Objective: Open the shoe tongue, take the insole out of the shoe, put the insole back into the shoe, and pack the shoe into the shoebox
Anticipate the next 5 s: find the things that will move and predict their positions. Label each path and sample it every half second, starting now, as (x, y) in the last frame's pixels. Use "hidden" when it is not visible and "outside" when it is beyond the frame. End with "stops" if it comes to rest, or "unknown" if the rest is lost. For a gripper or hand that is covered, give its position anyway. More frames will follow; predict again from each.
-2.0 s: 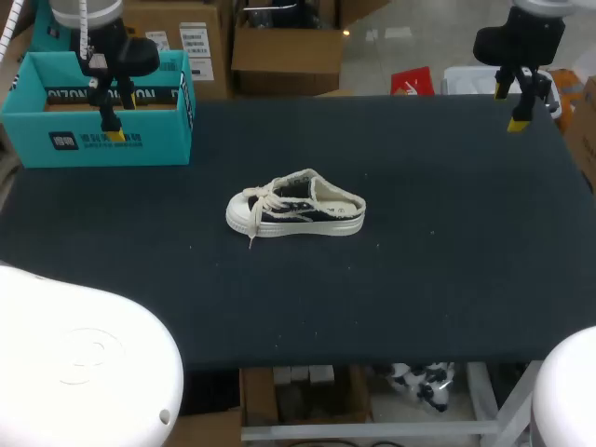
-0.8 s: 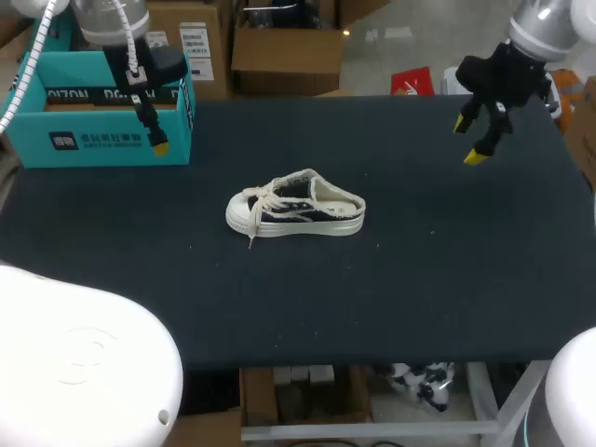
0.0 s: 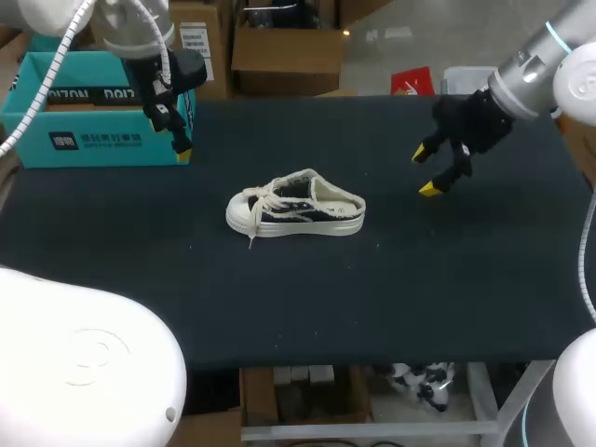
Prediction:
robot's left gripper: (172, 138) (196, 150) (231, 158) (251, 167) (260, 171) (267, 173) (275, 175) (290, 175) (306, 181) stops
robot's right gripper: (423, 172) (408, 177) (376, 194) (362, 207) (354, 209) (350, 215) stops

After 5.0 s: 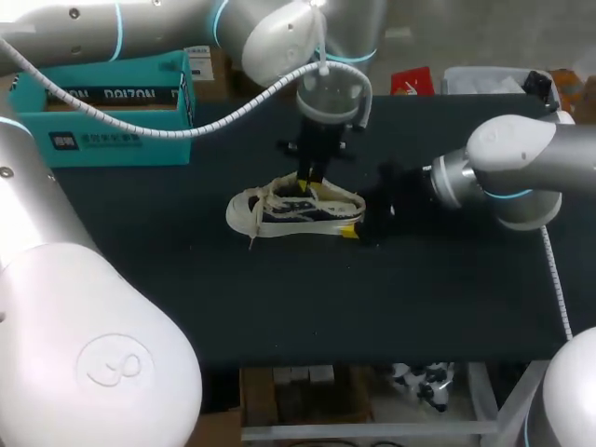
robot's left gripper: (307, 182) (277, 178) (250, 182) (263, 167) (283, 143) (292, 142) (305, 165) (307, 187) (308, 199) (309, 209) (309, 210)

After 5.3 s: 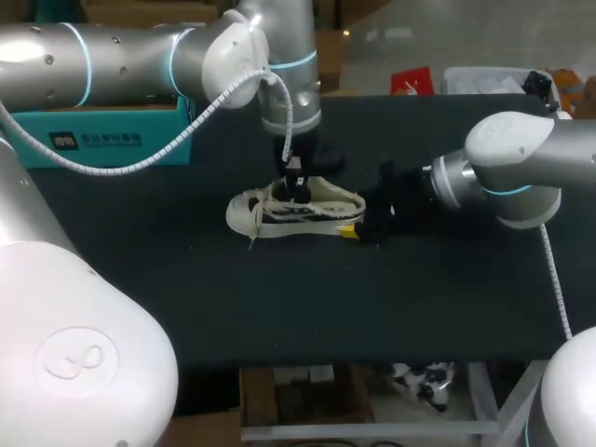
white and blue insole: (300, 210) (300, 210) (300, 210) (300, 210) (300, 210) (300, 209) (301, 209) (302, 208) (302, 206) (302, 201) (304, 194)
robot's left gripper: (306, 210) (307, 219) (306, 221) (305, 218) (305, 212) (310, 207) (314, 205) (318, 205) (319, 201) (315, 187) (310, 180)

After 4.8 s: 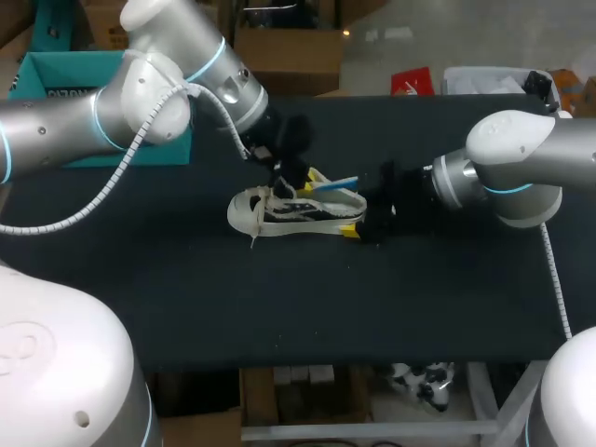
white and blue insole: (303, 197) (305, 190) (308, 183) (314, 175) (317, 167) (303, 161) (274, 162) (264, 160) (261, 159) (259, 163) (247, 179)
robot's left gripper: (309, 184) (315, 175) (317, 168) (316, 159) (315, 152) (299, 145) (268, 149) (251, 145) (254, 145) (254, 149) (252, 160)
robot's right gripper: (350, 216) (351, 217) (351, 216) (355, 213) (374, 210) (383, 198) (381, 194) (376, 193) (373, 186) (374, 186) (357, 176)

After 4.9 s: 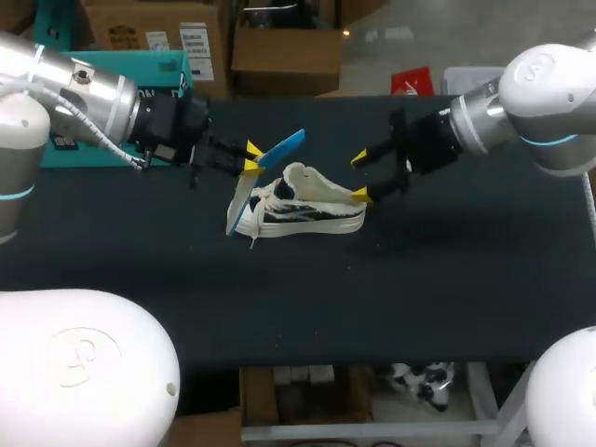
black and white canvas shoe: (297, 205) (297, 205) (297, 205) (297, 205) (297, 205) (296, 205) (301, 200) (306, 204) (310, 214) (322, 218) (326, 220)
white and blue insole: (257, 178) (211, 187) (181, 198) (162, 205) (160, 210) (167, 209) (189, 187) (206, 173) (218, 164) (224, 162) (237, 170)
robot's left gripper: (257, 159) (219, 164) (193, 175) (174, 181) (171, 186) (178, 186) (195, 171) (220, 149) (229, 145) (230, 147) (242, 155)
robot's right gripper: (360, 178) (341, 168) (321, 164) (310, 171) (311, 176) (311, 178) (319, 175) (317, 185) (326, 200) (341, 202) (352, 200)

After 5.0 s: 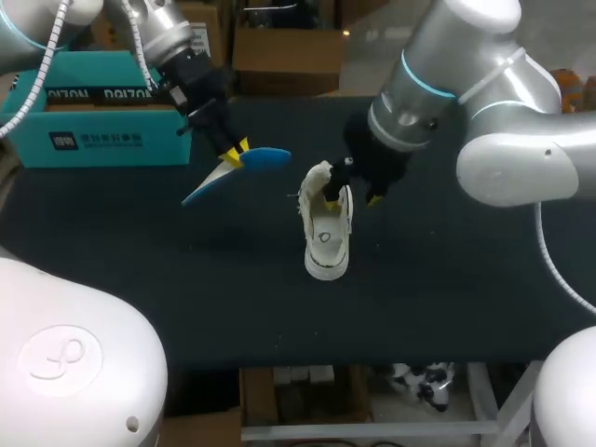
white and blue insole: (237, 170) (238, 167) (266, 203) (297, 225) (314, 227) (323, 230) (333, 236) (343, 238) (348, 238) (355, 238) (359, 238)
robot's left gripper: (242, 155) (244, 152) (268, 191) (305, 214) (316, 210) (321, 218) (330, 224) (343, 227) (346, 228) (344, 227) (310, 203)
robot's right gripper: (352, 200) (354, 199) (389, 200) (396, 206) (373, 216) (371, 222) (366, 220) (361, 218) (361, 217) (362, 221) (369, 220)

